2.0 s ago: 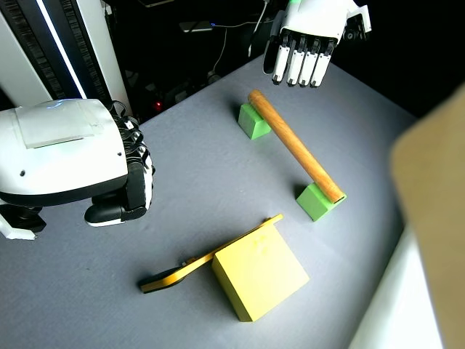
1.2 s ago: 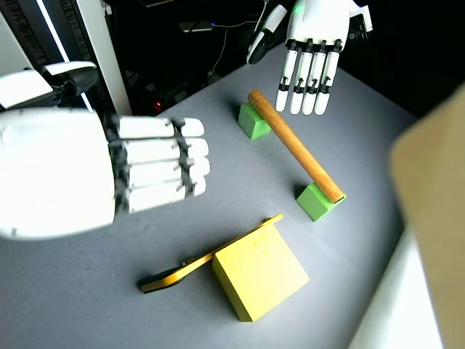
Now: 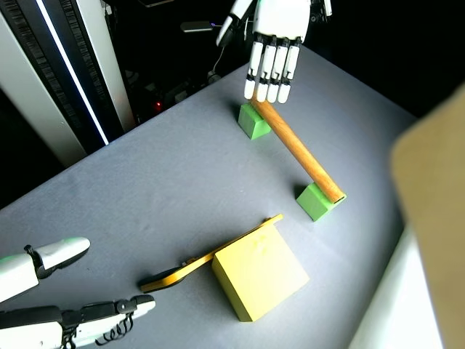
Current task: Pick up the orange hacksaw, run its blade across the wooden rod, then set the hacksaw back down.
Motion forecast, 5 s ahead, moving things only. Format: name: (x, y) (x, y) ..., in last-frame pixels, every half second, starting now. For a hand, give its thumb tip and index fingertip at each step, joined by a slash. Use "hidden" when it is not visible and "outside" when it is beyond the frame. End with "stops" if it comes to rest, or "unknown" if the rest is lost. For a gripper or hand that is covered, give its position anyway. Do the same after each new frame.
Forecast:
orange hacksaw with black handle: (199, 260) (199, 260) (199, 260) (199, 260) (200, 260) (201, 260) (188, 253) (178, 251) (182, 260) (216, 253) (271, 199)
left white robot hand: (89, 244)/(155, 302) (114, 279)/(179, 332) (145, 263)/(205, 313) (163, 254)/(220, 302) (174, 250)/(228, 297) (185, 246)/(235, 293) (181, 248)/(229, 285) (172, 245)/(214, 263) (166, 254)/(193, 253) (202, 245)/(229, 247) (262, 189)/(290, 189)
right white robot hand: (219, 45)/(248, 98) (227, 61)/(259, 108) (228, 62)/(260, 108) (228, 63)/(259, 109) stops

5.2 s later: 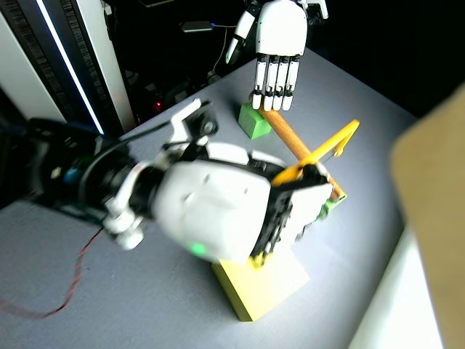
orange hacksaw with black handle: (294, 178) (296, 164) (285, 168) (281, 158) (288, 172) (291, 174) (304, 160) (312, 148) (277, 166) (242, 184) (199, 197)
left white robot hand: (286, 167)/(314, 166) (291, 153)/(314, 152) (274, 158)/(295, 160) (267, 155)/(286, 158) (278, 167)/(296, 170) (280, 165)/(298, 166) (290, 151)/(307, 151) (297, 139)/(314, 140) (265, 156)/(279, 159) (232, 173)/(245, 177) (195, 185)/(204, 190)

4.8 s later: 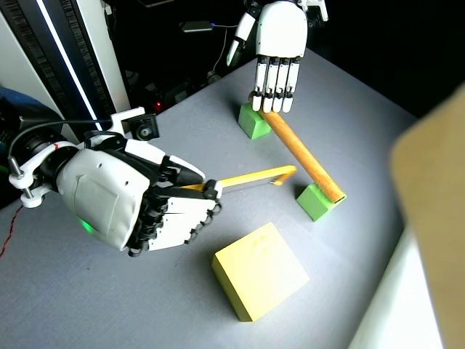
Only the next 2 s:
orange hacksaw with black handle: (214, 189) (188, 208) (185, 231) (190, 251) (190, 251)
left white robot hand: (204, 177)/(214, 182) (181, 200)/(188, 204) (167, 205)/(182, 230) (168, 131)/(222, 175) (166, 45)/(262, 64)
right white robot hand: (229, 66)/(256, 111) (226, 57)/(250, 105) (204, 36)/(218, 87) (194, 27)/(201, 74) (193, 30)/(201, 73)

